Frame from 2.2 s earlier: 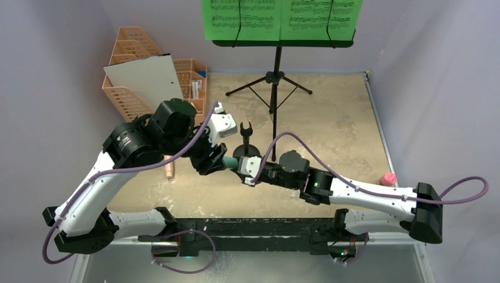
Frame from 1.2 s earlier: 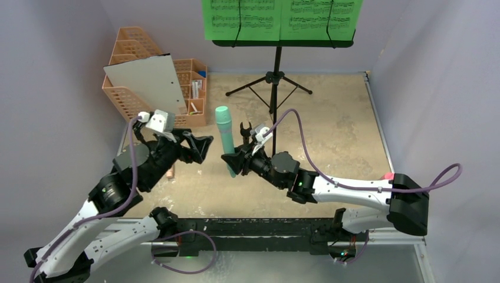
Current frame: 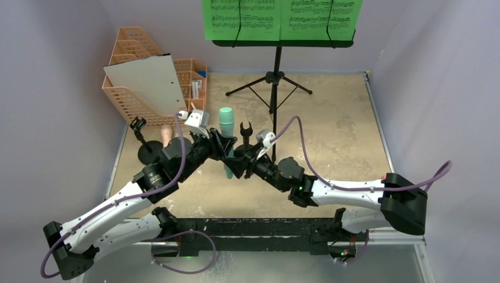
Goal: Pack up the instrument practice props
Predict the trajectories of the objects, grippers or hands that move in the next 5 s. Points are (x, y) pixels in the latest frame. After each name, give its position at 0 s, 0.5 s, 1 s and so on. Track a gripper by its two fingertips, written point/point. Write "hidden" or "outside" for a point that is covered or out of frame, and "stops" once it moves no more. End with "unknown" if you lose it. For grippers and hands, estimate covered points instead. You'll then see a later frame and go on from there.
teal toy microphone: (227, 141) (201, 147) (185, 152) (180, 154) (178, 155) (178, 154) (180, 152) (184, 153) (189, 153) (193, 153) (198, 154)
robot's left gripper: (227, 135)/(234, 137) (196, 133)/(205, 133) (181, 142)/(189, 142) (176, 146)/(184, 146) (176, 149)/(184, 149) (174, 146)/(183, 145) (174, 145)/(186, 144) (182, 130)/(195, 129) (210, 135)/(221, 137) (232, 138)/(243, 145) (242, 136)/(251, 142)
robot's right gripper: (223, 159)/(230, 152) (238, 169)/(252, 152) (254, 164)/(269, 149) (255, 164)/(270, 148) (253, 164)/(269, 149) (253, 165)/(269, 150) (253, 164)/(269, 149) (258, 161)/(275, 146) (264, 157)/(283, 144) (270, 157)/(290, 145) (272, 156)/(292, 146)

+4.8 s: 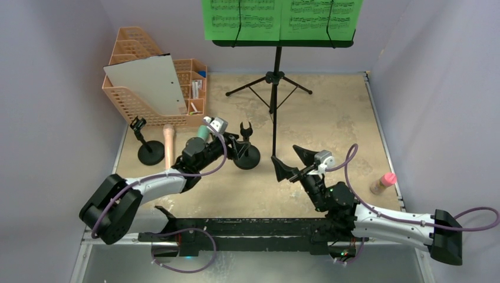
teal toy microphone: (196, 153) (202, 154) (208, 156) (212, 158) hidden (181, 154) (182, 156) hidden hidden hidden hidden
small black microphone stand: (246, 149) (247, 147) (243, 144) (226, 139) (213, 135) (207, 134) (200, 134) (198, 135) (197, 136) stops
robot's left gripper: (239, 135)/(250, 142) (246, 132)/(251, 135) (243, 129)/(248, 132) (219, 123)/(225, 125) (205, 120)/(211, 121) (198, 118)/(204, 119) (187, 114)/(193, 114) (188, 120)/(194, 120) (186, 129)/(198, 128) (183, 131)/(194, 129) (180, 131)/(196, 126)

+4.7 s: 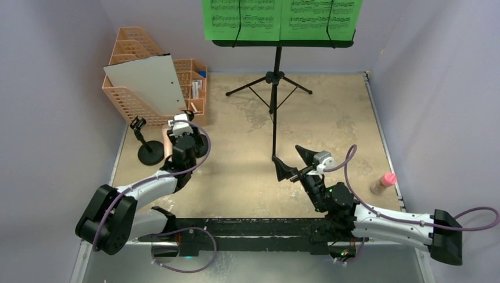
black tripod music stand: (277, 59) (277, 59) (277, 59) (279, 61) (282, 68) (283, 76) stops
green sheet music with title: (242, 18) (242, 18) (242, 18) (243, 20) (245, 25) (245, 30) stops
green sheet music with dense notes: (320, 18) (320, 18) (320, 18) (322, 19) (327, 25) (331, 31) (335, 33) stops
robot's left gripper: (181, 133)/(194, 130) (178, 128)/(195, 123) (167, 117)/(190, 119) (177, 124)/(199, 129) (187, 122)/(208, 129) (192, 99)/(213, 108) (188, 75)/(211, 83) (194, 57)/(216, 62) (192, 39)/(214, 46) (192, 39)/(207, 43) (208, 45)/(217, 49)
robot's right gripper: (273, 156)/(294, 146) (268, 135)/(290, 129) (264, 110)/(285, 108) (271, 111)/(275, 110) (274, 122)/(276, 122) (272, 132)/(274, 132) (270, 137)/(287, 135) (259, 141)/(279, 131) (254, 128)/(271, 112) (247, 90)/(266, 76) (240, 57)/(260, 52)

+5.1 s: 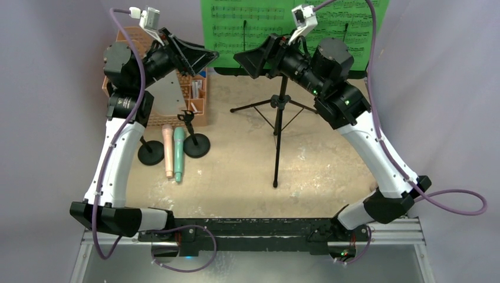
green sheet music with title: (247, 33) (247, 34) (247, 34) (247, 34) (244, 34) (238, 34) (228, 35) (194, 37) (161, 42) (142, 57) (154, 81)
robot's left gripper: (209, 47)/(217, 51) (210, 49)/(215, 54) (213, 52)/(216, 55) (217, 49)/(219, 52) (222, 48)/(224, 50) (223, 48)/(223, 48) (209, 46)/(210, 47) (181, 49)/(182, 49) (158, 70)/(159, 70) (161, 90)/(162, 90) (177, 102)/(178, 102)
robot's right gripper: (236, 54)/(254, 49) (233, 50)/(248, 44) (231, 47)/(244, 42) (231, 44)/(240, 41) (234, 42)/(240, 39) (238, 39)/(239, 39) (238, 38)/(238, 38) (240, 37)/(240, 37) (241, 36)/(243, 35) (242, 38)/(247, 36) (245, 47)/(260, 40)

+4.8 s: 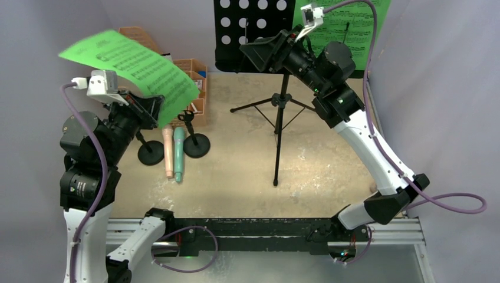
green sheet music with title: (138, 72) (188, 101) (218, 117) (237, 122) (240, 149) (242, 144) (244, 148) (245, 159) (242, 160) (239, 163) (237, 164)
robot's left gripper: (162, 95)/(163, 95) (194, 103)/(195, 103) (214, 100)/(215, 100) (238, 110)/(238, 110) (233, 154)/(233, 154) (241, 134)/(242, 134) (242, 154)/(242, 154) (232, 168)/(233, 168) (224, 173)/(225, 173) (220, 176)/(222, 176) (213, 174)/(221, 174)
robot's right gripper: (243, 44)/(255, 40) (254, 54)/(271, 43) (280, 68)/(298, 49) (288, 73)/(309, 56) (286, 75)/(307, 59) (285, 76)/(306, 59) (283, 79)/(304, 63) (280, 81)/(300, 66) (279, 82)/(301, 70) (285, 82)/(308, 71) (310, 70)/(338, 65)

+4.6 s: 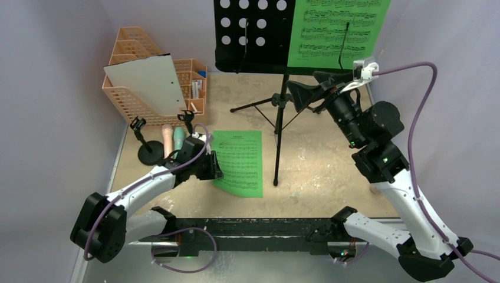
robot's left gripper: (218, 176)/(222, 175) (212, 173)/(222, 172) (211, 159)/(223, 159) (239, 142)/(252, 146) (269, 142)/(283, 147) (277, 139)/(285, 141) (280, 140)/(283, 141) (276, 134)/(283, 137) (280, 117)/(289, 122) (282, 80)/(292, 86) (281, 63)/(295, 68)
robot's right gripper: (290, 79)/(315, 70) (315, 68)/(344, 66) (310, 60)/(340, 62) (314, 48)/(344, 50) (329, 63)/(359, 65) (325, 59)/(356, 63) (321, 46)/(353, 50) (327, 40)/(358, 44) (325, 40)/(354, 42) (336, 39)/(357, 41) (339, 42)/(351, 42)

